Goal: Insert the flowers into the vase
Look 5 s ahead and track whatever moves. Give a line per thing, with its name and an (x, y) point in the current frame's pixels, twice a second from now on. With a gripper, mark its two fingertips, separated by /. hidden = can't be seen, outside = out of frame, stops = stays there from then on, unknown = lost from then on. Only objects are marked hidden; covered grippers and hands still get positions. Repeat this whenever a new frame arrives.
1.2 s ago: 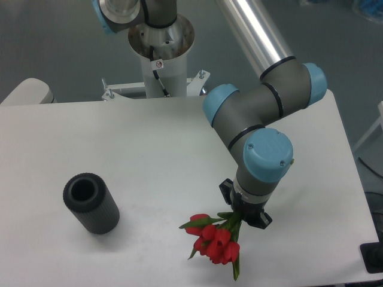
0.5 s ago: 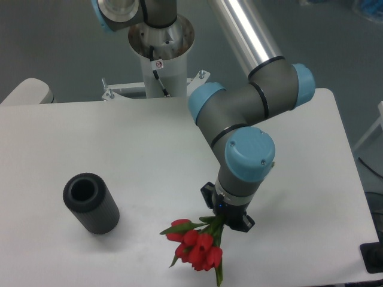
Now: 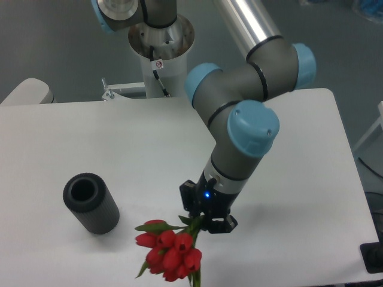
red tulip bouquet: (178, 240) (131, 233) (90, 217) (64, 194) (48, 175) (37, 158) (36, 151) (42, 155) (50, 162) (59, 170) (68, 174)
gripper: (194, 229)/(193, 229) (144, 226)/(143, 226) (102, 213)/(102, 213) (76, 195)/(76, 195) (58, 186)/(58, 186) (36, 165)/(36, 165) (40, 166)/(40, 166) (46, 169)/(46, 169) (54, 173)/(53, 171) (64, 185)/(64, 183) (77, 190)/(75, 183)

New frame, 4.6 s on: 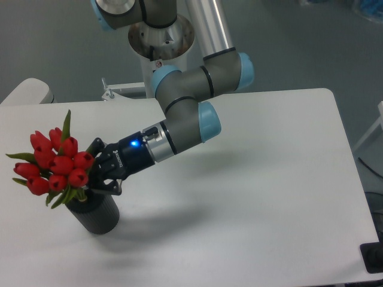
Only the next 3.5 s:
red tulip bouquet: (61, 172) (71, 175) (77, 184) stops
gripper: (68, 187)/(67, 184) (80, 193)/(76, 181) (105, 202)/(91, 168) (144, 203)/(123, 169) (217, 219)/(188, 188) (251, 240)/(221, 215) (282, 237)/(252, 215) (282, 232)/(255, 207)

